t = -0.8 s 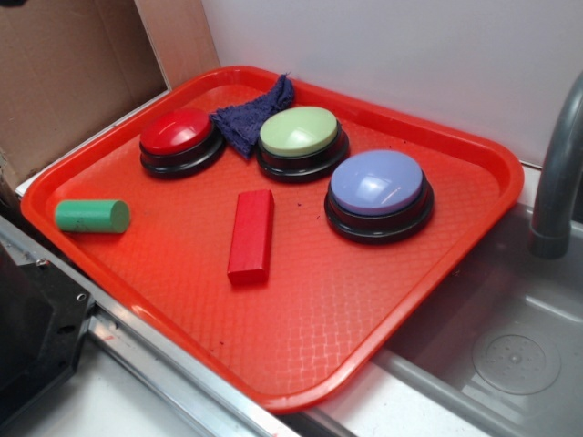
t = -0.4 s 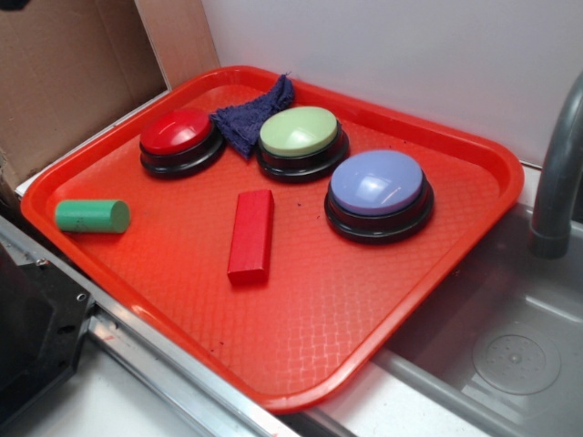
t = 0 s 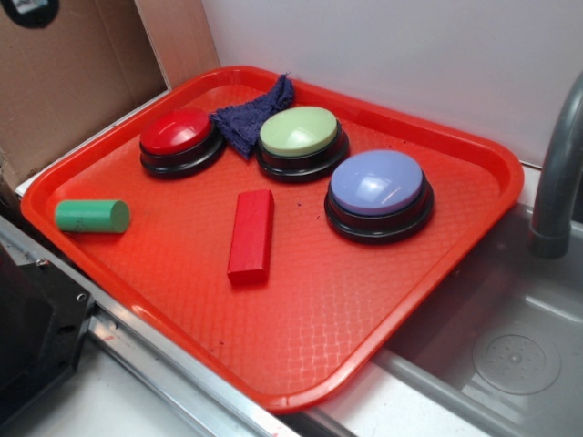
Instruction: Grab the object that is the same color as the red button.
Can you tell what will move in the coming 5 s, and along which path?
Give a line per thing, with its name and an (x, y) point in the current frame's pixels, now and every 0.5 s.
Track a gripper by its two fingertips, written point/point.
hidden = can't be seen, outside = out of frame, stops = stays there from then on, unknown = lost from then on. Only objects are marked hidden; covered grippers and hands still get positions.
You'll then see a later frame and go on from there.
red rectangular block: (251, 237) (251, 237) (251, 237) (251, 237) (251, 237) (251, 237) (249, 239) (238, 238) (202, 179) (161, 114) (136, 76)
robot's right gripper: (31, 1)/(52, 18) (128, 24)/(96, 54) (191, 93)/(128, 142) (239, 174)/(170, 215) (276, 220)/(209, 258) (288, 240)/(224, 277) (282, 245)/(235, 275) (280, 250)/(237, 279) (236, 177)/(215, 207) (191, 94)/(206, 121) (147, 61)/(190, 73)

